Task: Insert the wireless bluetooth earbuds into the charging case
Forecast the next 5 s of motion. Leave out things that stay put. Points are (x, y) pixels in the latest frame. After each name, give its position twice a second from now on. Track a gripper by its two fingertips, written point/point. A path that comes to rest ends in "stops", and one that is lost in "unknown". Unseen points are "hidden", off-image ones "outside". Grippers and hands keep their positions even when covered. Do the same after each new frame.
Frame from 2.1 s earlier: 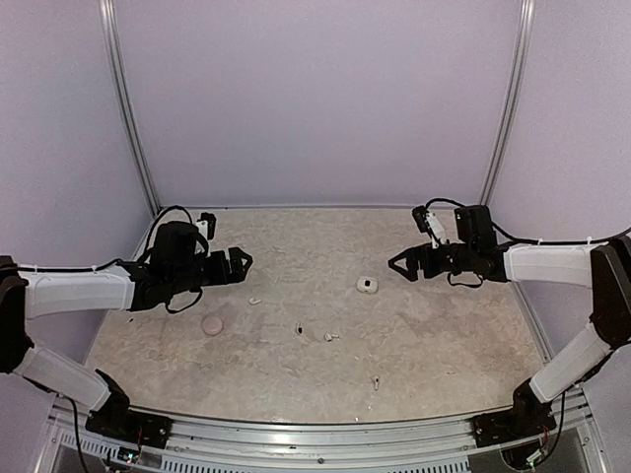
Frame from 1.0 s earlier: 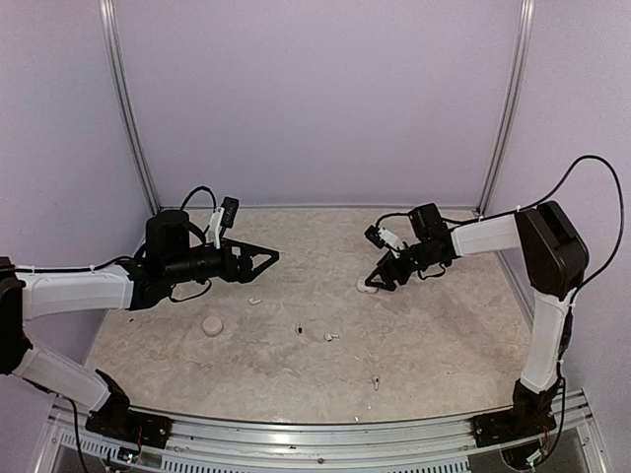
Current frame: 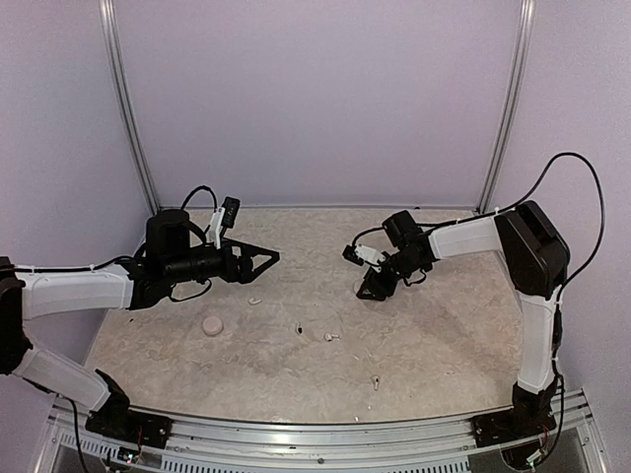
white charging case: (366, 288) (365, 291) (362, 294) (353, 290) hidden hidden hidden (327, 280) (310, 257) (302, 244) (311, 249)
robot's left gripper: (257, 250)/(277, 256) (256, 248)/(277, 253) (253, 250)/(272, 249) (283, 273)/(295, 271) (307, 288)/(313, 288) (314, 293)/(319, 293) (319, 291)/(322, 292) (319, 281)/(321, 282) (303, 258)/(304, 262) (294, 242)/(294, 249) (305, 250)/(305, 258)
robot's right gripper: (359, 298)/(366, 283) (361, 299)/(367, 286) (359, 308)/(364, 294) (332, 301)/(336, 280) (320, 307)/(322, 283) (321, 306)/(322, 282) (322, 302)/(325, 277) (329, 300)/(343, 247) (329, 281)/(348, 224) (349, 267)/(355, 221) (339, 271)/(336, 245)

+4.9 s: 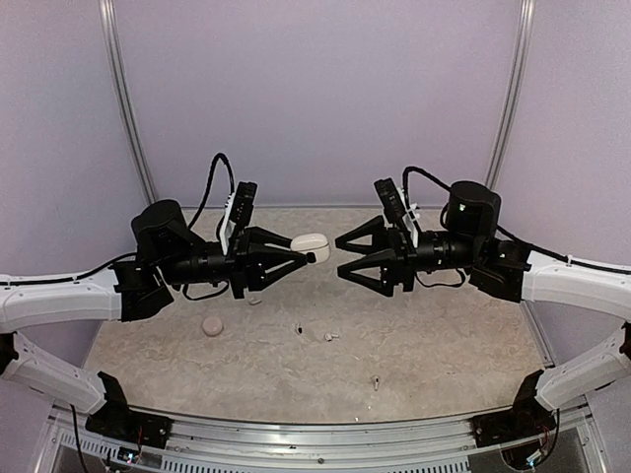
white charging case: (311, 248) (318, 254) (319, 254) (320, 253) stops
robot's left gripper: (304, 249)/(304, 257) (312, 256)/(313, 265) (312, 254)/(313, 262) (314, 254)/(315, 262) (315, 254)/(317, 263) (315, 252)/(318, 264) (314, 251)/(316, 262) (314, 252)/(316, 260) (314, 249)/(315, 258) (313, 246)/(316, 259) (311, 242)/(317, 259)
robot's right gripper: (339, 271)/(337, 244) (334, 271)/(330, 250) (330, 270)/(327, 254) (327, 269)/(324, 255) (326, 268)/(324, 256) (326, 266)/(324, 257) (326, 270)/(324, 261) (326, 274)/(322, 257) (322, 273)/(319, 258) (322, 270)/(319, 260) (323, 273)/(322, 264)

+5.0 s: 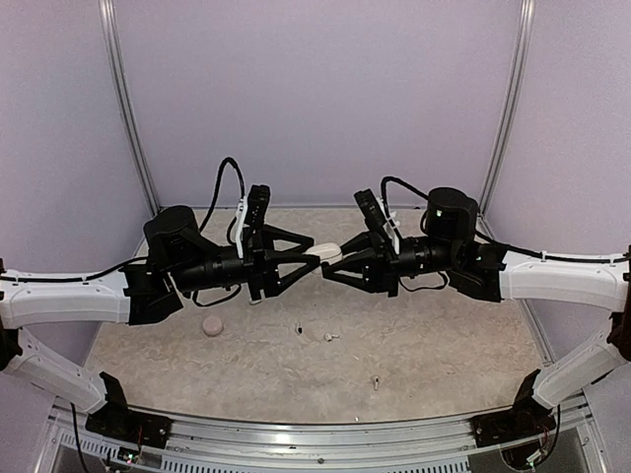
white charging case: (324, 256) (325, 261) (325, 266) (327, 267) (329, 268) (338, 270) (359, 271) (380, 273) (387, 277) stops
robot's left gripper: (311, 242)/(318, 259) (314, 244)/(320, 259) (305, 230)/(312, 242) (310, 236)/(316, 253) (317, 242)/(323, 256) (315, 239)/(323, 254) (279, 246)/(292, 256) (292, 293)/(307, 301) (262, 291)/(279, 291) (241, 301)/(259, 296) (248, 302)/(263, 296)
robot's right gripper: (324, 273)/(322, 264) (325, 277)/(325, 267) (327, 285)/(326, 275) (328, 288)/(327, 278) (329, 288)/(328, 278) (332, 289)/(331, 279) (362, 289)/(362, 281) (383, 289)/(383, 282) (387, 293)/(388, 286) stops

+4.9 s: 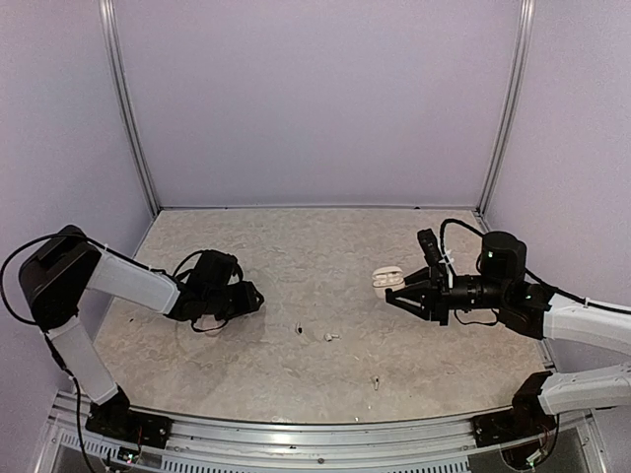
white charging case: (388, 282) (388, 282) (388, 284) (388, 285) (388, 282) (387, 284) (387, 284) (387, 285) (387, 283) (388, 279) (390, 263)
white earbud: hidden hidden hidden (267, 299) (267, 304) (267, 329) (263, 341) (260, 352) hidden hidden (312, 249)
robot's left gripper: (245, 304)/(261, 299) (262, 292)/(276, 288) (265, 291)/(276, 291) (267, 290)/(276, 292) (269, 293)/(274, 294) (276, 328)/(280, 330) (259, 339)/(272, 346) (261, 347)/(274, 356) (261, 350)/(268, 356) (269, 333)/(275, 338) (298, 247)/(304, 250)
robot's right gripper: (388, 296)/(389, 289) (388, 297)/(390, 290) (389, 298)/(390, 291) (389, 300)/(390, 293) (389, 296)/(390, 289) (388, 298)/(389, 291) (387, 299)/(389, 292) (387, 299)/(389, 292) (388, 299)/(389, 291) (388, 294)/(389, 287) (388, 276)/(390, 267)

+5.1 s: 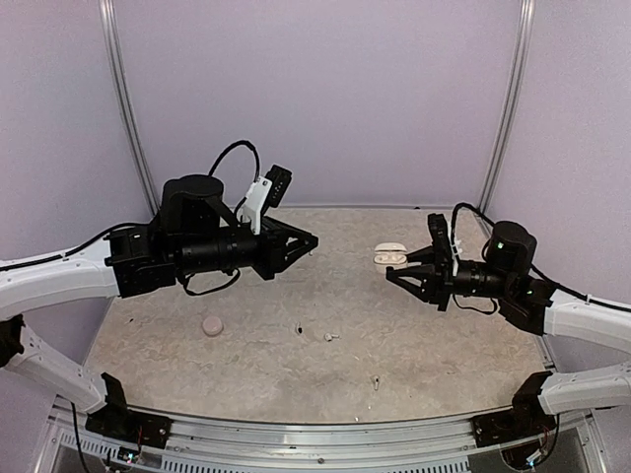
white charging case: (390, 258) (381, 262) (375, 272) (375, 274) (375, 271) (375, 268) (376, 262) stops
white earbud: (312, 249) (357, 268) (368, 282) (367, 278) (361, 270) (351, 260) (363, 257) (363, 257) (365, 258) stops
robot's left gripper: (310, 239)/(315, 242) (361, 258)/(365, 262) (371, 272)/(374, 277) (367, 269)/(371, 273) (361, 254)/(365, 258) (350, 246)/(353, 251) (361, 244)/(365, 250) (360, 244)/(365, 250) (363, 246)/(368, 252) (362, 247)/(367, 253) (364, 251)/(369, 258)
robot's right gripper: (388, 274)/(389, 265) (378, 278)/(379, 267) (372, 290)/(373, 279) (371, 294)/(372, 281) (370, 289)/(372, 277) (372, 287)/(374, 275) (372, 281)/(373, 270) stops

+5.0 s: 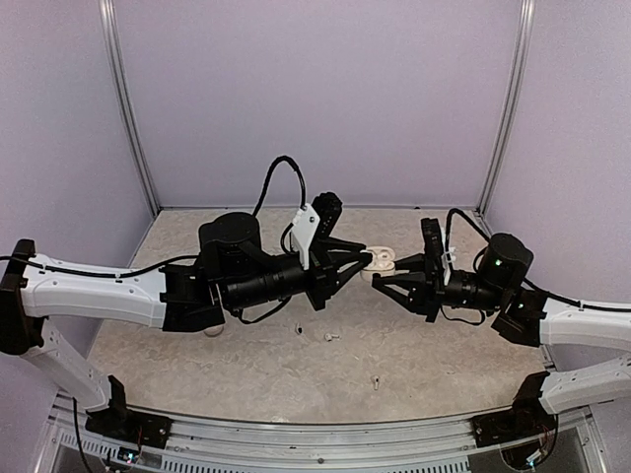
white charging case: (378, 263) (379, 265) (379, 264) (380, 260) (379, 261) (375, 271) (373, 273) (373, 276) (373, 274) (377, 272) (382, 271)
white earbud: (368, 260) (368, 261) (367, 260) (367, 258) (368, 260) (364, 270) (363, 273) (364, 277) (364, 276) (368, 274) (373, 273)
robot's left gripper: (364, 251)/(369, 258) (363, 252)/(369, 258) (364, 251)/(370, 259) (362, 254)/(372, 266) (351, 265)/(368, 292) (333, 241)/(350, 271) (343, 246)/(360, 273) (349, 251)/(365, 276) (346, 251)/(362, 276) (344, 247)/(360, 272) (344, 246)/(361, 269)
robot's right gripper: (374, 281)/(375, 272) (374, 283)/(376, 273) (374, 282)/(376, 273) (375, 279)/(377, 270) (376, 277)/(377, 267) (373, 291)/(373, 280) (372, 293)/(371, 282) (371, 296)/(370, 285) (371, 293)/(370, 282) stops

